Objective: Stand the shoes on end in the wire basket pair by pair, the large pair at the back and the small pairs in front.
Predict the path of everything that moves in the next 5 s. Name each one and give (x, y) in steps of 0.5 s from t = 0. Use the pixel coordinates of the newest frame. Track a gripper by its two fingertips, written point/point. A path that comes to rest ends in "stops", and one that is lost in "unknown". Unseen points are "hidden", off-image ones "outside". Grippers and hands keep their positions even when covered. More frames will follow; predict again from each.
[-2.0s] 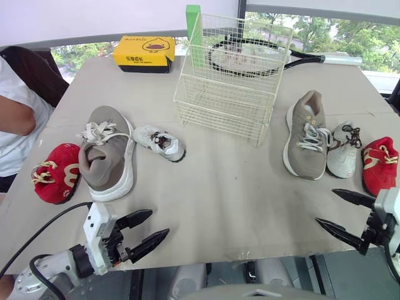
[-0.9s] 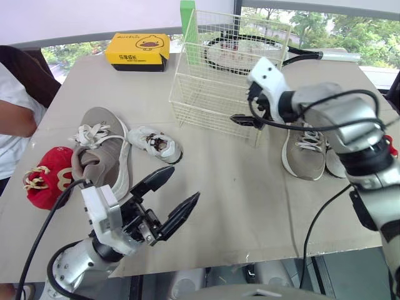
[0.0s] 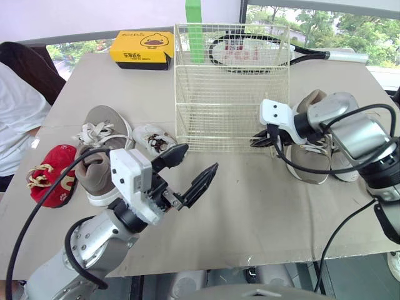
cream wire basket: (232, 89) (242, 96) stops
large taupe sneaker: (106, 153) (106, 153) (106, 153) (106, 153) (109, 150) (114, 144) (110, 142) (106, 140) (100, 146) (103, 147) (114, 136)
small red shoe: (54, 175) (57, 173) (57, 173) (57, 173) (59, 172) (61, 171) (59, 172) (57, 173) (57, 172) (57, 172) (61, 169)
left gripper: (188, 146)/(217, 164) (174, 176)/(200, 197) (166, 177)/(191, 198) (142, 175)/(169, 186) (116, 171)/(145, 173) (88, 165)/(119, 160) (94, 157)/(122, 152) (101, 148)/(126, 144) (77, 157)/(96, 154) (79, 158)/(90, 155) (84, 145)/(93, 142)
right gripper: (252, 139)/(250, 145) (260, 146)/(259, 151) (261, 148)/(259, 154) (251, 125)/(249, 154) (245, 121)/(243, 161) (242, 130)/(240, 173) (246, 132)/(244, 176) (250, 135)/(249, 178) (250, 135)/(250, 178) (249, 136)/(249, 180) (247, 135)/(247, 179)

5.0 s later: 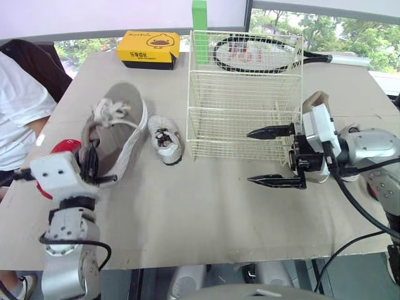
cream wire basket: (241, 97) (241, 97) (233, 94) (235, 92) (235, 92) (235, 92) (235, 92) (235, 92) (233, 92) stops
large taupe sneaker: (114, 136) (164, 45) (203, 51) (206, 50) (222, 67) (219, 71) (211, 47) (198, 53) (201, 52) (196, 45) (198, 29)
large taupe sneaker: (309, 137) (309, 137) (306, 133) stops
small white sneaker: (165, 141) (160, 142) (152, 144) stops
small white sneaker: (348, 151) (348, 151) (344, 146) (344, 146) (344, 146) (344, 146) (344, 146) (344, 146) (342, 145) stops
small red shoe: (61, 169) hidden (42, 182) (42, 181) (45, 177) (45, 178) (49, 174) (47, 176) (46, 177) stops
left gripper: (84, 145)/(93, 142) (107, 56)/(123, 60) (155, 50)/(168, 61) (156, 54)/(168, 64) (178, 63)/(189, 74) (170, 58)/(186, 74) (175, 104)/(190, 101) (200, 78)/(207, 76) (205, 70)/(211, 68) (208, 56)/(214, 55) (201, 34)/(207, 34)
right gripper: (247, 135)/(247, 179) (251, 24)/(241, 74) (224, 6)/(226, 67) (229, 1)/(234, 52) (211, 21)/(217, 67) (220, 41)/(220, 61) (222, 27)/(219, 33) (218, 35)/(212, 43) (221, 36)/(215, 43) (226, 41)/(218, 52) (250, 55)/(235, 75)

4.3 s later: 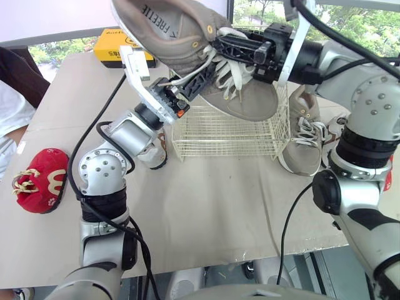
large taupe sneaker: (195, 51) (197, 35) (199, 19) (201, 3) (203, 24) (204, 41) (203, 43) (205, 45) (207, 47) (204, 47) (199, 44)
large taupe sneaker: (302, 132) (303, 132) (304, 132) (305, 133) (305, 133) (305, 133) (305, 133) (307, 134) (308, 134) (307, 95) (296, 13)
small red shoe: (42, 181) (44, 179) (46, 177) (47, 176) (46, 177) (46, 177) (48, 176) (52, 175) (55, 175) (54, 177) (50, 180)
left gripper: (211, 64)/(216, 63) (204, 43)/(210, 42) (197, 21)/(203, 21) (191, 0)/(197, 0) (199, 30)/(204, 31) (194, 43)/(201, 45) (156, 11)/(172, 13) (188, 67)/(202, 80) (219, 123)/(232, 146) (232, 147)/(246, 173) (215, 125)/(233, 143)
right gripper: (217, 36)/(211, 43) (241, 49)/(229, 66) (265, 62)/(246, 89) (289, 76)/(263, 111) (298, 80)/(271, 115) (310, 84)/(282, 116) (329, 89)/(301, 109) (323, 104)/(305, 119) (316, 120)/(309, 129) (315, 86)/(314, 92) (311, 0)/(309, 5)

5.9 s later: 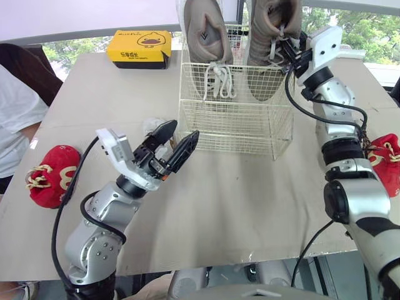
large taupe sneaker: (273, 39) (268, 43) (263, 46) (261, 49) (261, 49) (261, 49) (261, 49) (261, 49) (259, 50) stops
small red shoe: (54, 176) (55, 175) (56, 174) (57, 173) (57, 172) (53, 175) (51, 177) (53, 175) (73, 176) (97, 178) (96, 182)
left gripper: (177, 121)/(199, 131) (164, 131)/(187, 136) (151, 140)/(175, 141) (130, 151)/(156, 150) (84, 167)/(112, 163) (25, 169)/(58, 161) (8, 171)/(41, 165) (20, 180)/(49, 182) (65, 171)/(91, 173) (118, 157)/(141, 158) (115, 156)/(138, 153)
right gripper: (286, 37)/(281, 41) (276, 70)/(267, 86) (265, 103)/(254, 131) (252, 134)/(239, 170) (243, 148)/(232, 184) (242, 148)/(230, 183) (243, 147)/(230, 181) stops

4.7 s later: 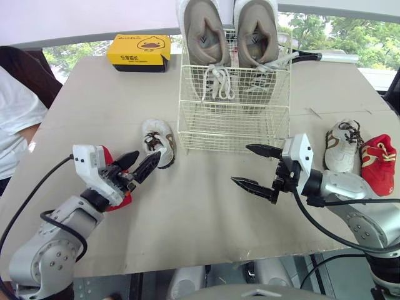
large taupe sneaker: (207, 48) (207, 48) (207, 48) (207, 48) (207, 48) (210, 48) (214, 48) (215, 46) (211, 43) (206, 42) (204, 43)
large taupe sneaker: (257, 52) (257, 52) (257, 52) (257, 52) (257, 52) (261, 52) (265, 52) (266, 50) (263, 47) (257, 46) (253, 47)
small white sneaker: (159, 144) (159, 144) (159, 144) (159, 144) (159, 144) (162, 144) (153, 123) (174, 76) (246, 115) (268, 110) (251, 104)
small red shoe: (107, 178) (89, 185) (100, 176) (86, 176) (79, 187) (81, 186) (83, 184) (82, 183) (77, 188) (73, 189) (74, 188)
left gripper: (139, 152)/(161, 152) (99, 159)/(123, 154) (112, 158)/(138, 153) (101, 159)/(132, 153) (139, 161)/(167, 159) (152, 148)/(177, 149) (144, 120)/(156, 120) (158, 76)/(170, 79) (230, 105)/(237, 117) (227, 118)/(235, 124) (225, 111)/(232, 112)
right gripper: (246, 146)/(231, 178) (244, 145)/(230, 178) (246, 145)/(231, 177) (248, 144)/(233, 176) (243, 143)/(230, 176) (248, 143)/(235, 175) (257, 132)/(242, 165) (269, 100)/(253, 134) (274, 110)/(273, 131) (274, 102)/(274, 112) (259, 102)/(255, 108)

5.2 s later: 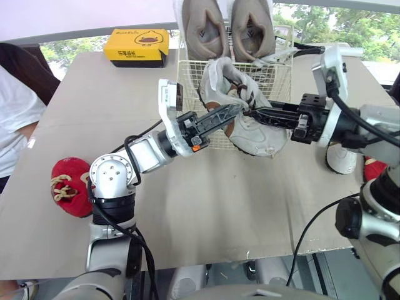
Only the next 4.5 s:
cream wire basket: (235, 88) (235, 88) (233, 88) (232, 89) (233, 91) (233, 91) (230, 91) stops
large taupe sneaker: (204, 43) (204, 43) (202, 43) (203, 44) (205, 47) (204, 47) (200, 47) stops
large taupe sneaker: (252, 47) (252, 47) (249, 47) (248, 48) (248, 51) (247, 51) (244, 50) stops
small white sneaker: (242, 108) (217, 78) (206, 76) (209, 92) (210, 94) (209, 95) (206, 95) (204, 96) (204, 97) (201, 98)
small white sneaker: (344, 146) (344, 146) (343, 146) (343, 146) (342, 146) (341, 145) (333, 80) (294, 48) (255, 71) (248, 91)
left gripper: (238, 106)/(243, 107) (216, 81)/(220, 84) (201, 72)/(205, 83) (188, 51)/(196, 67) (217, 87)/(227, 103) (253, 154)/(259, 184) (232, 150)/(244, 175) (215, 135)/(236, 155) (199, 119)/(225, 134) (176, 117)/(199, 125)
right gripper: (250, 107)/(246, 113) (290, 107)/(268, 132) (308, 121)/(281, 152) (342, 127)/(310, 150) (369, 131)/(345, 139) (347, 138)/(342, 142) (339, 76)/(332, 80) (305, 49)/(295, 54) (273, 73)/(255, 82) (274, 95)/(248, 116)

